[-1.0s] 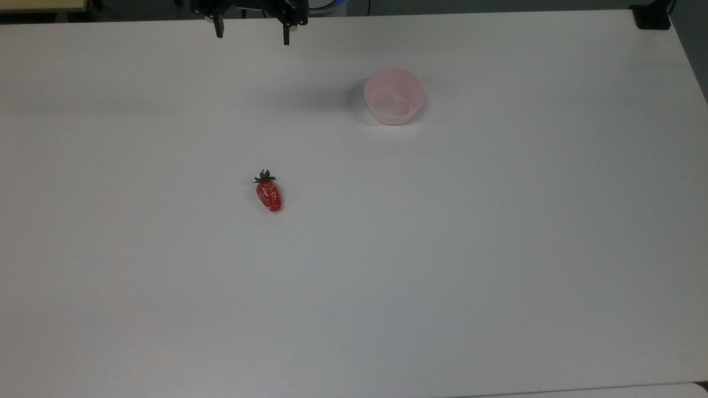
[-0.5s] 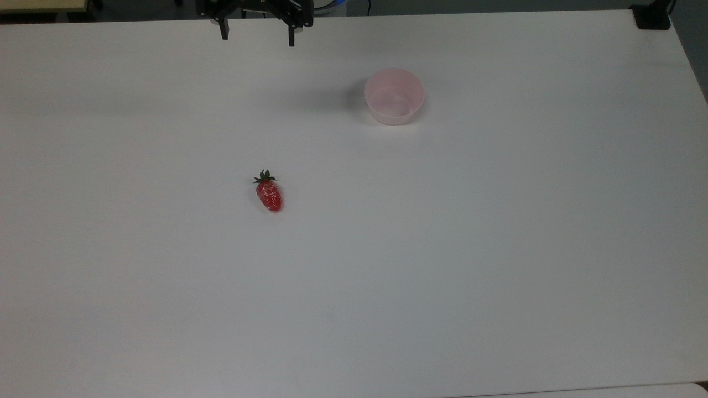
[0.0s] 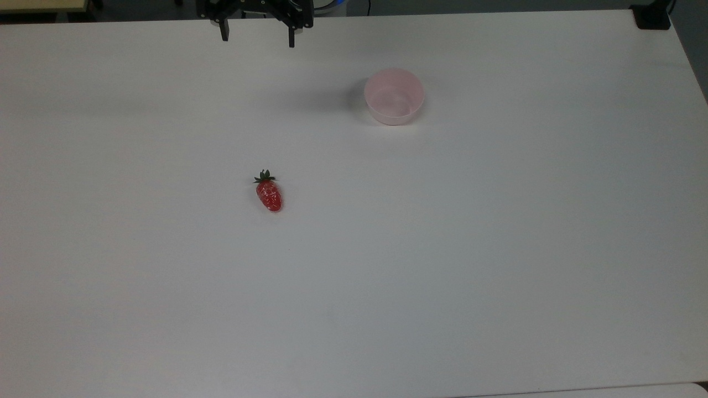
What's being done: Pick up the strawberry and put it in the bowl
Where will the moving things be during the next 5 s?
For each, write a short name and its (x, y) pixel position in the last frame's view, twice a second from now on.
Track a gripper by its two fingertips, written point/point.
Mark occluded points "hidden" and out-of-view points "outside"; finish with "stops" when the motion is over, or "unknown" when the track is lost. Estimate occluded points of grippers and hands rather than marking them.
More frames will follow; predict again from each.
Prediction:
red strawberry: (269, 193) (269, 193) (269, 193) (268, 194) (266, 196) (263, 198) (259, 147) (333, 101) (388, 92) (392, 96) (388, 101)
gripper: (229, 38)/(289, 43) (242, 52)/(299, 52) (258, 115)/(310, 112) (231, 174)/(277, 168) (242, 198)/(280, 192) (252, 199)/(273, 196) (239, 180)/(263, 177) (339, 90)/(361, 83) (377, 93)/(395, 84) (380, 90)/(408, 76) (340, 82)/(393, 78)

